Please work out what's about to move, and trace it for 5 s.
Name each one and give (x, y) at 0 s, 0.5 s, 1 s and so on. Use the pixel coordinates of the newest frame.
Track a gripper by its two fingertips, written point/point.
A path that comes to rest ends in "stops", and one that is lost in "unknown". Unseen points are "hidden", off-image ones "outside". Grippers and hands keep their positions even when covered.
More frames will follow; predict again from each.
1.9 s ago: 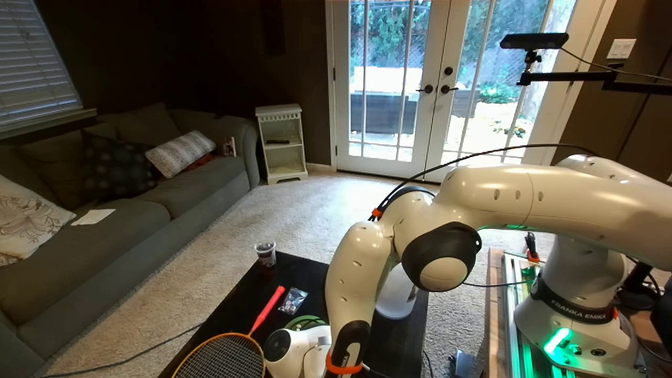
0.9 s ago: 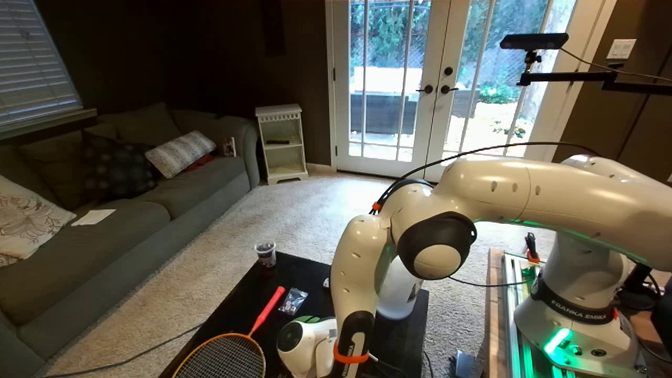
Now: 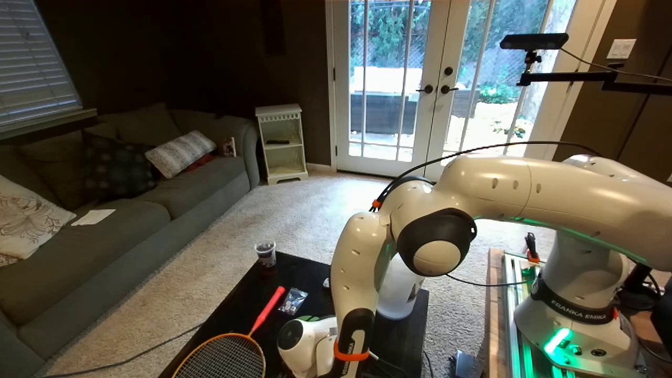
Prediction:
white marker pen: hidden hidden (279, 344) (277, 340) (274, 333) (271, 326) (269, 316) (267, 308) (266, 303) (269, 298) (270, 291)
gripper: outside outside (303, 354)/(303, 357) (291, 331)/(290, 334) (279, 327)/(278, 330) (284, 330)/(283, 332) (283, 322)/(282, 324) (277, 313)/(276, 316) (277, 314)/(276, 317) (277, 307)/(276, 310) (279, 300)/(277, 302)

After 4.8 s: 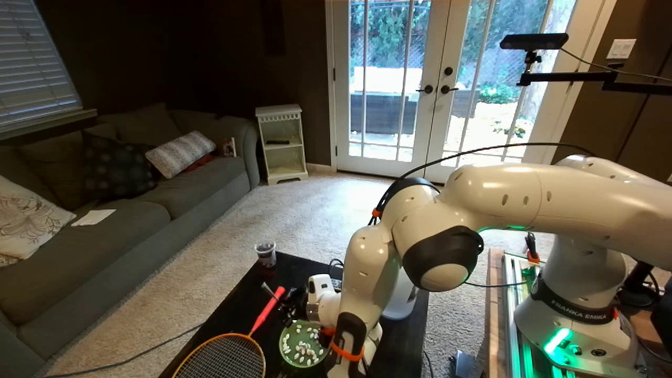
white marker pen: (271, 293) (269, 289) (267, 287) (262, 295) (256, 319) (263, 342) (277, 363) hidden hidden hidden hidden
gripper: (279, 303)/(278, 305) (277, 298)/(276, 301) (272, 298)/(270, 301) (269, 305)/(267, 307) (264, 329)/(263, 332) (274, 347)/(273, 350) (293, 363)/(293, 366) (305, 376)/outside outside outside outside

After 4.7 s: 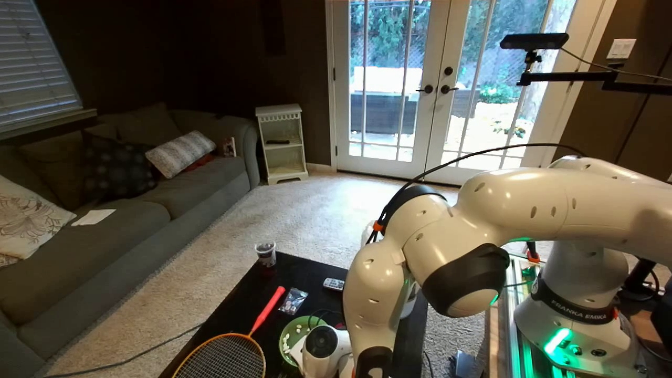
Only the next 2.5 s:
gripper: outside outside outside outside (309, 373)/outside (312, 376)/outside

